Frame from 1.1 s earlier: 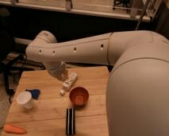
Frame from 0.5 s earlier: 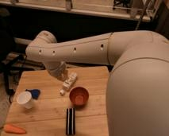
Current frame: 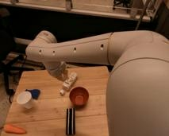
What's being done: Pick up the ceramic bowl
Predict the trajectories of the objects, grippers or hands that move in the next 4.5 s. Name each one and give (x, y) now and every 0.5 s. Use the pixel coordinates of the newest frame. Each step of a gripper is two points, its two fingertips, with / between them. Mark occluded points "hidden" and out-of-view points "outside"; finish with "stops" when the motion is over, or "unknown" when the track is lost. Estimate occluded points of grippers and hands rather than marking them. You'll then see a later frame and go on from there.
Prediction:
red-brown ceramic bowl: (79, 97) (79, 97) (79, 97) (79, 97) (79, 97) (79, 97) (79, 97) (78, 97) (74, 96) (72, 86)
robot's right gripper: (61, 82)/(66, 77) (61, 82)/(66, 77) (61, 82)/(66, 77) (72, 78)/(77, 75) (85, 83)/(95, 78) (83, 88)/(97, 82) (81, 91)/(94, 85) (79, 94)/(89, 89) (78, 94)/(81, 92) (76, 81)/(77, 81)

